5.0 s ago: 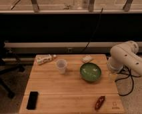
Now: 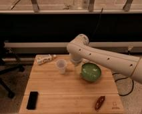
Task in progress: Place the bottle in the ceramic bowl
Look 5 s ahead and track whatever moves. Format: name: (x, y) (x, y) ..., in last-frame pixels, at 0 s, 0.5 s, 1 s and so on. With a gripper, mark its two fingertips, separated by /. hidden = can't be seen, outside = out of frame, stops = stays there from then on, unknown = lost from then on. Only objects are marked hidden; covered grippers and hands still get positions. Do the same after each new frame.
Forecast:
translucent plastic cup: (62, 66) (62, 66) (62, 65) (61, 65) (61, 65) (61, 64) (61, 63) stops
robot's right gripper: (78, 73)/(70, 60) (72, 71)/(64, 59) (67, 70)/(58, 58) (63, 69)/(54, 58) (61, 70)/(53, 59) (60, 70)/(52, 60) (60, 70)/(51, 60) (57, 68)/(49, 58) (53, 67)/(44, 58) (52, 66)/(43, 58) (51, 65)/(44, 57)

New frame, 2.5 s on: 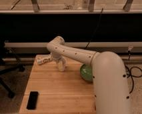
small white bottle: (46, 60) (46, 60) (46, 60) (46, 60) (46, 60) (46, 60) (47, 59) (48, 58) (50, 58) (51, 57) (53, 56)
robot's right gripper: (60, 70)/(52, 60) (60, 70)/(51, 60) (57, 68)/(49, 58) (53, 67)/(44, 58) (52, 66)/(43, 58) (51, 65)/(44, 57) (50, 64)/(44, 55) (49, 64)/(43, 55) (47, 64)/(42, 59) (47, 64)/(43, 58) (47, 60)/(46, 59)

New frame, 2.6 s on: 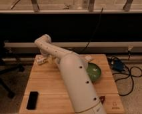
small white bottle: (46, 60) (47, 59) (49, 58) (50, 57) (52, 57) (53, 56) (55, 55) (56, 54) (57, 54) (59, 53) (60, 52)
robot's right gripper: (51, 64)/(44, 56) (50, 64)/(44, 55) (48, 64)/(42, 55) (47, 64)/(43, 59) (47, 63)/(44, 58) (47, 60)/(47, 59) (48, 59)/(47, 58) (48, 57)/(48, 56) (53, 55)/(53, 54) (57, 54)/(56, 53) (60, 53)/(59, 53)

